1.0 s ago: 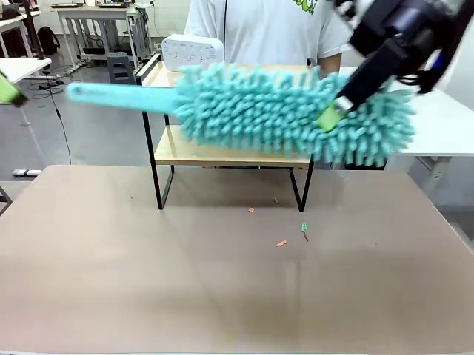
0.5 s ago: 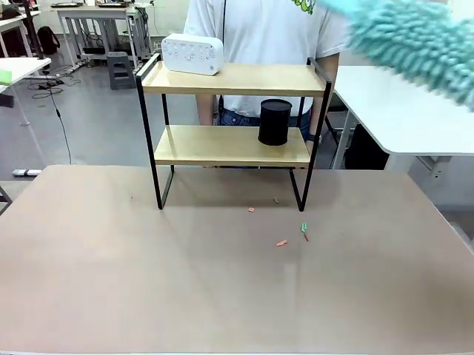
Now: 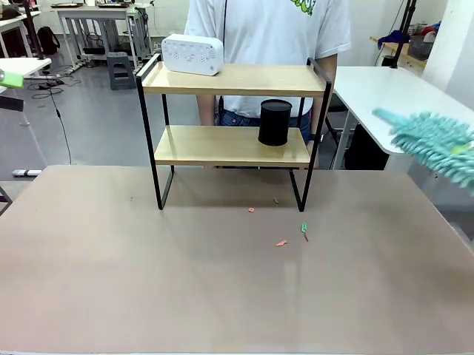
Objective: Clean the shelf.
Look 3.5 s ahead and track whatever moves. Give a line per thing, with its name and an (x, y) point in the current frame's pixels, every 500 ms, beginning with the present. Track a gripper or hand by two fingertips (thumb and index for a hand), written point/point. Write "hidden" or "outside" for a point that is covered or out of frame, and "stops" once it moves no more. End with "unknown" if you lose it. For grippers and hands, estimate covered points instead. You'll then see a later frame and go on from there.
teal microfiber duster: (438, 148) (437, 152) (434, 149) (433, 148) (425, 139) (341, 33) (294, 33) (267, 33)
hand on the right: outside (396, 133)/(367, 142) (392, 124)/(381, 135) (391, 122)/(380, 132) (386, 116)/(374, 126) (333, 77)/(329, 88) outside outside
robot's left gripper: (33, 85)/(35, 106) (30, 83)/(32, 104) (30, 83)/(33, 104) (30, 83)/(33, 104) (30, 83)/(33, 104) (103, 93)/(109, 129) (117, 91)/(124, 128) (114, 92)/(121, 129)
robot's right gripper: (459, 160)/(458, 153) (447, 167)/(445, 160) (450, 165)/(449, 158) (457, 177)/(452, 144) (461, 169)/(458, 131) (405, 138)/(413, 92) (363, 141)/(370, 94) (372, 137)/(380, 89)

